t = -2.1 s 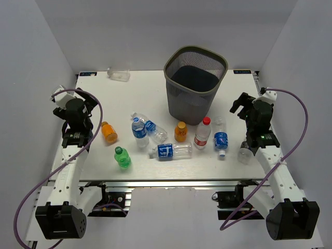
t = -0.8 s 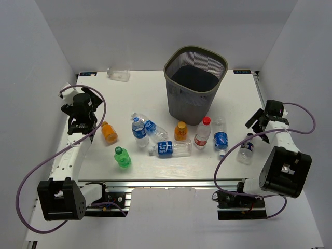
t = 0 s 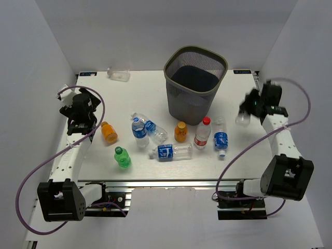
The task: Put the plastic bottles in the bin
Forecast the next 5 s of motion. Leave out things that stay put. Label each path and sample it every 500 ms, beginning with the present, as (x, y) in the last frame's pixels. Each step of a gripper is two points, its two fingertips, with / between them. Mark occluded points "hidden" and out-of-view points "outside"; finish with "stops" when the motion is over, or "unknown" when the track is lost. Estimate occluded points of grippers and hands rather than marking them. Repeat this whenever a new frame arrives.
small clear bottle with black cap: (245, 110) (206, 42) (195, 97) (195, 102) (195, 102) (195, 102) (195, 102) (195, 102) (195, 102) (195, 102) hidden
clear bottle with blue label: (220, 137) (220, 137) (220, 137) (221, 136) (231, 114) (234, 90) (204, 61) (193, 95) stops
clear bottle with red cap and label: (202, 133) (202, 133) (202, 133) (202, 133) (202, 133) (202, 133) (202, 133) (202, 133) (203, 133) (200, 125) (189, 96)
robot's left gripper: (77, 110)/(90, 97) (78, 120)/(89, 105) (76, 123)/(87, 108) (81, 118)/(92, 104) (85, 119)/(96, 106) (84, 118)/(96, 106) (87, 127)/(99, 114) (93, 124)/(103, 111) (89, 116)/(100, 103) (91, 120)/(101, 107) (91, 122)/(102, 109)
robot's right gripper: (240, 105)/(249, 109) (198, 38)/(208, 36) (195, 51)/(212, 47) (217, 116)/(233, 119) (214, 127)/(224, 130) (234, 76)/(248, 79) (192, 55)/(207, 51) (209, 70)/(226, 65) (197, 124)/(212, 119) (205, 118)/(213, 116) (183, 80)/(189, 73)

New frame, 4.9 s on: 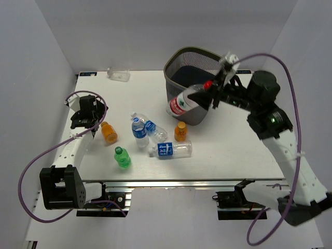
clear bottle with red cap and label: (187, 100) (196, 77) (195, 91) (194, 99) stops
small orange bottle: (109, 133) (109, 133) (109, 134) (106, 113) (124, 69) (176, 49) (184, 85) (186, 90) stops
small orange bottle: (181, 132) (181, 132) (181, 132) (181, 132) (181, 132) (181, 132) (181, 132) (181, 132) (177, 130) (173, 127) (172, 127)
robot's left gripper: (91, 120)/(102, 107) (93, 129)/(104, 117) (101, 139)/(113, 128) (103, 127)/(112, 118) (110, 74)/(119, 66) (175, 48)/(186, 50) (174, 46)/(189, 49) (113, 85)/(127, 78) (105, 100)/(118, 91) (103, 105)/(117, 96) (102, 104)/(116, 95)
robot's right gripper: (188, 94)/(193, 87) (199, 56)/(208, 53) (198, 64)/(215, 59) (207, 77)/(223, 71) (232, 98)/(246, 101) (233, 107)/(246, 109) (201, 128)/(213, 122) (181, 139)/(193, 131) (174, 130)/(183, 126) (177, 124)/(178, 123) (164, 116)/(177, 107)

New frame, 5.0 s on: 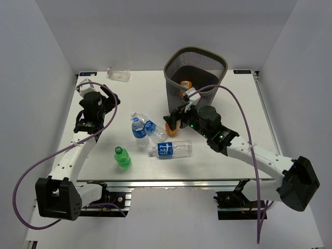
small orange bottle: (172, 127) (172, 127) (174, 120) (182, 87) (199, 89) (205, 93) stops
clear bottle with blue label and blue cap: (140, 133) (140, 133) (140, 133) (140, 133) (140, 133) (140, 133) (140, 133) (135, 119) (156, 65) (182, 79) (184, 88)
robot's left gripper: (102, 104)/(116, 95) (100, 105)/(114, 96) (100, 108)/(114, 98) (97, 108)/(111, 98) (101, 109)/(115, 100) (126, 110)/(141, 111) (135, 117)/(150, 122) (129, 106)/(136, 108) (145, 45)/(152, 47) (174, 50)/(188, 57) (125, 60)/(142, 58)
robot's right gripper: (164, 116)/(177, 107) (165, 126)/(179, 120) (166, 117)/(173, 114) (168, 87)/(176, 81) (185, 69)/(203, 62) (214, 60)/(235, 58) (217, 77)/(237, 75) (230, 78)/(250, 79) (231, 97)/(250, 99) (201, 119)/(215, 110) (175, 149)/(179, 133)

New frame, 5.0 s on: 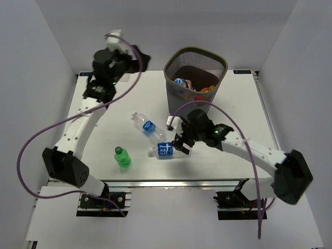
clear bottle with blue label and blue cap: (184, 88) (187, 91) (187, 91) (187, 91) (190, 92) stops
wide clear bottle with blue label: (171, 149) (170, 151) (171, 124) (187, 64) (190, 74) stops
green bottle: (122, 158) (122, 158) (122, 158) (122, 158) (122, 158) (122, 158) (122, 158) (123, 155) (127, 129) (154, 77) (180, 67)
robot's left gripper: (133, 56)/(149, 56) (99, 105)/(113, 96) (95, 107)/(109, 97) (90, 111)/(102, 99) (96, 118)/(109, 107) (113, 136)/(130, 132) (112, 148)/(130, 146) (117, 157)/(130, 155) (119, 143)/(132, 142) (141, 70)/(153, 69) (178, 67)/(192, 70)
robot's right gripper: (175, 148)/(180, 132) (173, 157)/(174, 143) (164, 128)/(168, 113) (182, 59)/(197, 50) (197, 56)/(216, 49) (217, 70)/(236, 64) (219, 73)/(238, 67) (220, 75)/(239, 68) (220, 77)/(239, 71) (230, 82)/(250, 78) (223, 87)/(241, 81)

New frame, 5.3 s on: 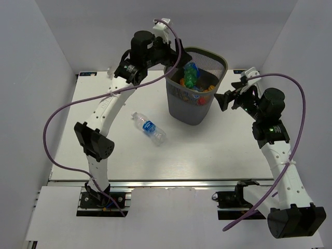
green bottle: (190, 77) (184, 80) stops
slim clear bottle with blue label: (149, 128) (149, 128) (149, 126) (152, 117) (194, 50) (201, 75) stops
clear plastic jar: (119, 75) (119, 75) (119, 75) (119, 75) (119, 75) (119, 75) (119, 75) (119, 74) (121, 74) (124, 75) (127, 68)
robot's left gripper: (177, 53)/(191, 57) (108, 78)/(123, 71) (96, 111)/(109, 100) (91, 109)/(103, 97) (91, 102)/(103, 90) (98, 79)/(108, 67) (113, 81)/(120, 69) (116, 78)/(119, 67) (116, 75)/(119, 64) (120, 74)/(122, 64) (124, 75)/(127, 66)
robot's right gripper: (214, 93)/(230, 83) (166, 121)/(172, 104) (145, 129)/(152, 117) (145, 126)/(150, 118) (184, 54)/(196, 46) (195, 65)/(212, 56) (211, 67)/(230, 59) (233, 74)/(256, 71) (237, 75)/(259, 74) (240, 77)/(262, 76) (238, 80)/(261, 79)

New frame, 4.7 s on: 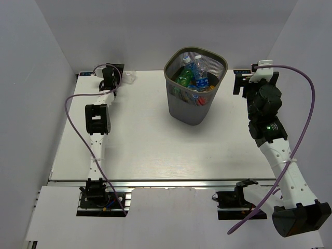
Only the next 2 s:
clear plastic jar: (125, 76) (133, 61) (173, 49) (182, 59) (190, 68)
robot's left gripper: (121, 75)/(123, 65) (124, 57)/(128, 49) (171, 38)/(180, 40) (182, 36)/(194, 41) (99, 65)/(113, 56)
robot's right gripper: (240, 77)/(263, 76) (236, 87)/(258, 86) (235, 98)/(255, 100) (235, 101)/(255, 104) (238, 102)/(257, 106)

